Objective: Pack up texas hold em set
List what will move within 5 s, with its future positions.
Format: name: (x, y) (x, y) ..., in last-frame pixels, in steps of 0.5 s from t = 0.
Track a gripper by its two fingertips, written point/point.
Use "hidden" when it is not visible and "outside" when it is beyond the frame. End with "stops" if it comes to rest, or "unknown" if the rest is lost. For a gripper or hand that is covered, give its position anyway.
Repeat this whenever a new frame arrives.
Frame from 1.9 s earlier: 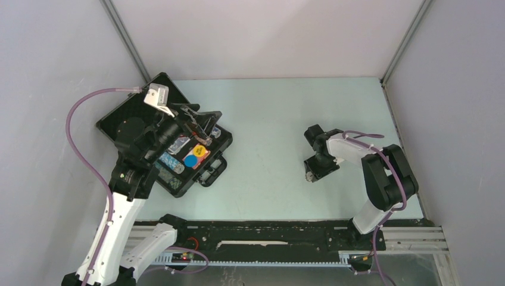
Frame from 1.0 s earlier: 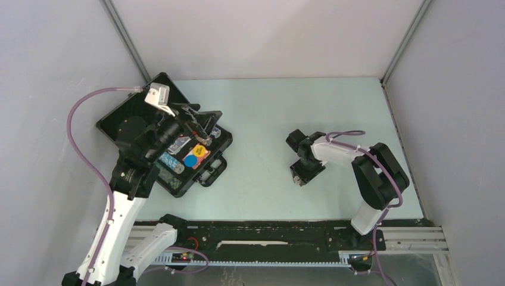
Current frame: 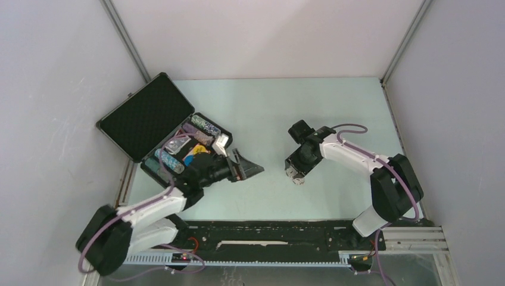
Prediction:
white poker chip: (290, 171) (285, 168) (285, 168) (281, 167) (270, 168) (252, 170) hidden hidden hidden hidden hidden
robot's left gripper: (252, 170)/(262, 168) (277, 173)/(282, 170) (281, 169)/(283, 167) (281, 168)/(281, 168) (271, 165)/(271, 165) (239, 167)/(239, 167) (200, 158)/(200, 158) (191, 159)/(191, 159) (184, 169)/(184, 169) (182, 168)/(182, 168) (180, 168)/(180, 168)
robot's right gripper: (288, 171)/(294, 178) (280, 168)/(287, 175) (279, 168)/(286, 175) (279, 167)/(286, 174) (269, 148)/(287, 162) (275, 117)/(293, 119) (279, 128)/(298, 123) (290, 122)/(309, 118) stops

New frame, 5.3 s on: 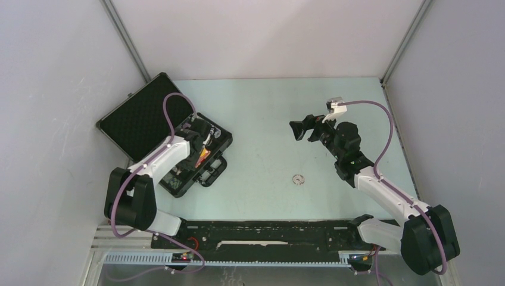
robot's left gripper: (179, 168)/(180, 168) (175, 166)/(179, 168) (169, 155)/(186, 160) (174, 123)/(201, 125) (179, 126)/(205, 130) (182, 127)/(208, 134) stops
robot's right gripper: (291, 122)/(310, 118) (291, 122)/(309, 118) (287, 126)/(305, 122) (269, 136)/(287, 130) (274, 160)/(295, 159) (287, 177)/(308, 174) (290, 178)/(309, 176) (291, 179)/(306, 177) stops

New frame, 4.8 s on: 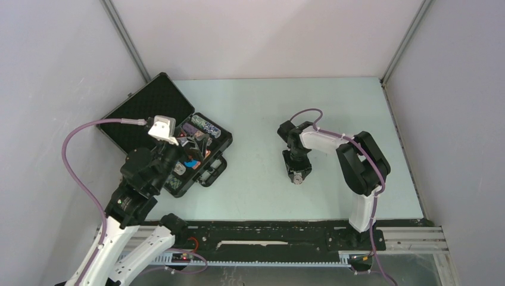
white poker chip: (297, 179) (297, 179) (297, 179) (297, 177) (296, 174) (290, 170) (286, 168) (286, 169) (287, 171) (286, 172) (279, 168)
robot's left gripper: (183, 127)/(208, 133) (184, 127)/(209, 133) (186, 128)/(211, 134) (193, 126)/(215, 131) (221, 125)/(234, 120) (257, 140)/(261, 132) (276, 159)/(279, 152) (280, 167)/(283, 161) (284, 169)/(285, 167) (284, 170)/(284, 170) (282, 169)/(282, 169)
robot's right gripper: (293, 181)/(302, 179) (292, 181)/(302, 179) (293, 181)/(302, 179) (294, 181)/(302, 179) (292, 176)/(300, 173) (283, 172)/(292, 168) (281, 169)/(290, 165) (281, 171)/(290, 166) (282, 172)/(291, 167) (282, 173)/(291, 168) (278, 174)/(292, 165)

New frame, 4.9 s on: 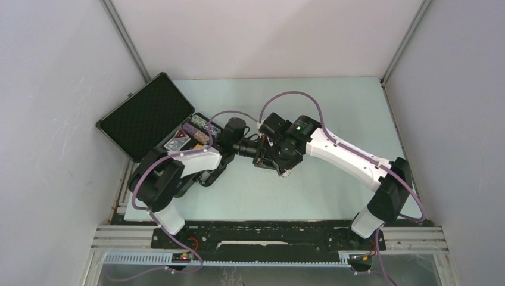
white poker chip: (285, 172) (257, 150) hidden hidden hidden hidden hidden hidden hidden hidden hidden
robot's left gripper: (284, 169)/(284, 169) (261, 152)/(261, 152) (217, 133)/(217, 133) (188, 160)/(188, 160) (187, 170)/(187, 170) (184, 170)/(184, 170) (180, 167)/(182, 168) (176, 165)/(184, 168) (174, 161)/(186, 164) (172, 157)/(188, 160) (152, 130)/(177, 121)
robot's right gripper: (281, 173)/(290, 167) (274, 165)/(293, 155) (280, 117)/(298, 115) (274, 126)/(290, 124) (279, 122)/(294, 120) (278, 120)/(292, 119) (277, 120)/(290, 118) stops

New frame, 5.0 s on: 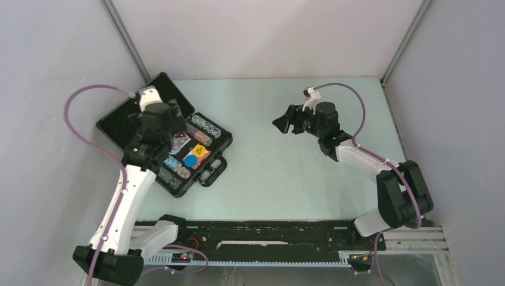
robot's left gripper: (151, 128)/(176, 118) (132, 89)/(151, 73) (134, 71)/(150, 56) (136, 80)/(150, 64) (139, 87)/(153, 71) (135, 93)/(153, 79) (116, 96)/(131, 84) (126, 96)/(135, 89) (128, 94)/(130, 92) (139, 97)/(141, 94) (149, 103)/(152, 99)

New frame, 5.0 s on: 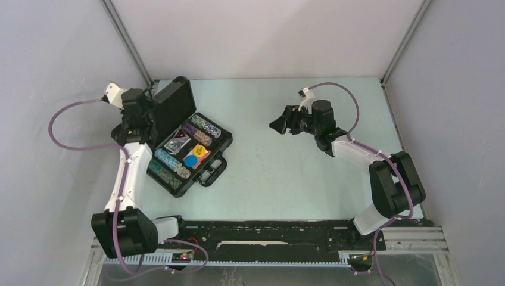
black poker case: (173, 137) (182, 143) (191, 152) stops
robot's left gripper: (150, 104)/(154, 99) (171, 115)/(181, 104) (197, 145)/(210, 137) (201, 146)/(214, 136) (185, 150)/(194, 135) (178, 152)/(185, 138) (177, 152)/(183, 139) stops
robot's right gripper: (271, 124)/(282, 123) (271, 124)/(282, 123) (268, 123)/(280, 122) (252, 137)/(264, 135) (223, 160)/(230, 161) (220, 165)/(226, 169) (215, 170)/(219, 172) (213, 171)/(216, 173) (209, 166)/(210, 167) (204, 161)/(206, 162) (203, 159)/(208, 161)

